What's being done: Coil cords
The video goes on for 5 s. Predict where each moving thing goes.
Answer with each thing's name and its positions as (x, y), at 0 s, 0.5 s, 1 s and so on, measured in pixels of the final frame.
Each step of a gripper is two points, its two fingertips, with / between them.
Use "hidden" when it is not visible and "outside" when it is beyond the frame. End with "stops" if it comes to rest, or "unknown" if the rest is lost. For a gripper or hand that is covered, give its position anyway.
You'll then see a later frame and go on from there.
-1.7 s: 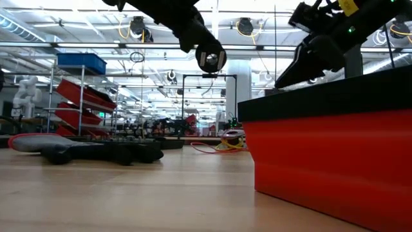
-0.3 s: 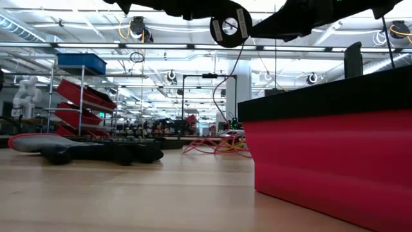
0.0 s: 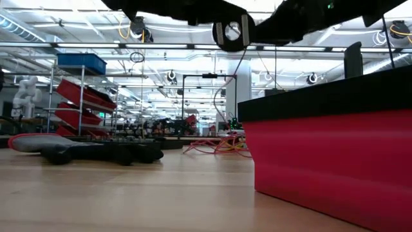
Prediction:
black wire spool: (234, 30) (235, 39) (236, 46) (240, 31) (242, 26) (242, 26) (249, 14) (255, 18) (256, 21) (261, 14) (265, 9)
red wire: (223, 126) (223, 128) (224, 129) (226, 126) (227, 125) (228, 125) (232, 119) (234, 119) (235, 120) (237, 115) (239, 111)
robot's left gripper: (246, 12)/(246, 12) (245, 18)/(245, 18) (241, 22)/(242, 21) (231, 42)/(230, 40) (234, 31)/(234, 31) (235, 30)/(235, 30) (242, 18)/(242, 18) (246, 21)/(246, 21) (246, 22)/(246, 22) (237, 47)/(238, 45) (239, 64)/(241, 57)
robot's right gripper: (243, 37)/(243, 39) (244, 44)/(244, 44) (247, 51)/(247, 51) (250, 38)/(250, 38) (251, 35)/(251, 35) (256, 12)/(255, 13) (251, 3)/(250, 4) (248, 8)/(248, 8) (248, 15)/(248, 15) (254, 12)/(254, 12) outside

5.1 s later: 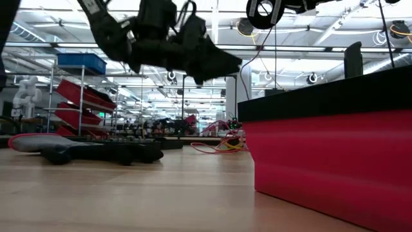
black wire spool: (265, 9) (266, 13) (270, 28) (274, 57) (256, 63) (251, 53) (251, 42) (253, 31) (254, 19) (259, 14) (260, 16)
red wire: (239, 111) (242, 113) (242, 116) (239, 105) (247, 98) (254, 106) (253, 108) (250, 109) (247, 110) stops
robot's left gripper: (242, 70)/(243, 63) (250, 87)/(252, 80) (250, 82)/(250, 82) (248, 45)/(248, 45) (263, 33)/(263, 33) (277, 63)/(277, 63) (267, 78)/(267, 78) (263, 83)/(264, 83) (256, 88)/(263, 87) (252, 98)/(254, 98) (255, 102)/(256, 103)
robot's right gripper: outside (262, 4)/(262, 4) (264, 20)/(264, 20) (268, 47)/(268, 47) (253, 51)/(253, 51) (249, 42)/(249, 42) (252, 32)/(252, 32) (261, 21)/(261, 21) (262, 10)/(262, 10) (267, 3)/(267, 3) (267, 9)/(267, 9)

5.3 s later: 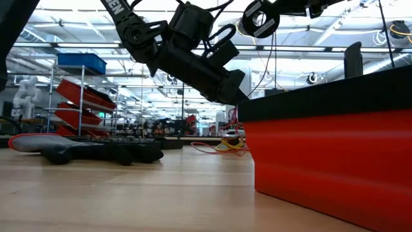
black wire spool: (260, 19) (270, 48) (269, 59) (256, 63) (250, 55) (253, 49) (259, 54) (260, 61) (258, 56) stops
red wire: (243, 111) (231, 97) (221, 78) (240, 85) (248, 101) (241, 104) (235, 104) (238, 106) (252, 105) (252, 105) (249, 100)
robot's left gripper: (252, 105)/(253, 105) (234, 74)/(234, 74) (233, 42)/(233, 42) (259, 50)/(259, 50) (272, 68)/(272, 68) (256, 87)/(256, 87) (243, 58)/(244, 58) (227, 82)/(229, 83) (236, 94)/(242, 91) (245, 102)/(252, 99) (249, 100)/(250, 100)
robot's right gripper: (267, 11)/(267, 11) (276, 43)/(276, 43) (275, 51)/(275, 51) (259, 53)/(259, 53) (255, 51)/(255, 51) (255, 35)/(255, 35) (265, 48)/(265, 48) (267, 53)/(267, 53) (265, 49)/(265, 49) stops

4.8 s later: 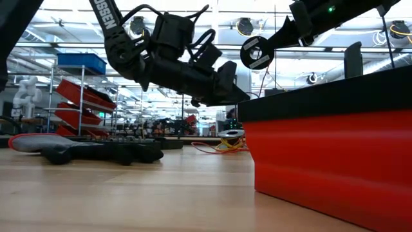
black wire spool: (257, 53) (260, 58) (260, 61) (256, 67) (244, 71) (236, 64) (237, 53) (246, 45) (257, 45) (262, 50) (259, 55)
red wire: (252, 105) (245, 92) (238, 78) (236, 68) (245, 67) (260, 71) (264, 76) (260, 82) (258, 86) (257, 84) (261, 79)
robot's left gripper: (244, 101)/(251, 99) (244, 81)/(244, 81) (224, 36)/(224, 36) (228, 27)/(228, 27) (234, 23)/(234, 23) (251, 42)/(251, 42) (254, 49)/(254, 49) (248, 65)/(248, 65) (246, 62)/(246, 62) (247, 57)/(247, 57) (253, 42)/(254, 43)
robot's right gripper: (264, 47)/(264, 47) (265, 50)/(265, 50) (266, 53)/(266, 53) (264, 64)/(264, 64) (250, 63)/(250, 63) (242, 57)/(242, 57) (240, 43)/(240, 43) (249, 36)/(249, 36) (268, 43)/(268, 43) (272, 52)/(272, 52) (268, 58)/(268, 58)

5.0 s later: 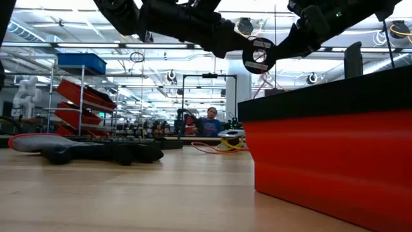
black wire spool: (259, 55) (258, 53) (256, 53) (247, 58) (240, 47) (240, 41) (240, 35) (240, 30) (240, 28) stops
red wire: (261, 79) (253, 77) (245, 71) (256, 53) (261, 59) (259, 64) (257, 68) (257, 70) (258, 68) (259, 66) (262, 61)
robot's left gripper: (253, 42)/(254, 43) (250, 37)/(256, 38) (248, 32)/(253, 33) (251, 18)/(257, 18) (255, 23)/(261, 22) (257, 28)/(263, 30) (271, 46)/(278, 48) (254, 96)/(258, 100) (249, 83)/(256, 86) (247, 67)/(255, 69) (254, 77)/(261, 76)
robot's right gripper: (268, 58)/(268, 58) (266, 55)/(266, 55) (266, 54)/(266, 54) (257, 62)/(257, 62) (251, 52)/(251, 52) (249, 43)/(249, 43) (247, 38)/(247, 38) (249, 35)/(249, 35) stops

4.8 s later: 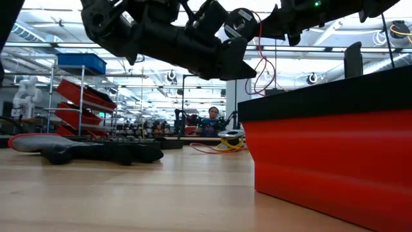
black wire spool: (241, 24) (241, 27) (243, 23) (244, 17) (254, 4) hidden hidden hidden hidden hidden hidden
red wire: (260, 64) (266, 56) (266, 62) (264, 71) (274, 77) (286, 64) (288, 65) (290, 66) stops
robot's left gripper: (249, 73)/(257, 73) (266, 67)/(266, 67) (288, 62)/(288, 62) (270, 118)/(271, 119) (275, 103)/(282, 116) (284, 41)/(298, 47) (274, 22)/(290, 16) (284, 10)/outside (288, 8)/outside (300, 23)/(306, 16) (300, 39)/(303, 37)
robot's right gripper: (251, 33)/(251, 33) (251, 34)/(251, 34) (251, 37)/(251, 37) (254, 22)/(254, 22) (262, 7)/(262, 7) outside outside outside outside stops

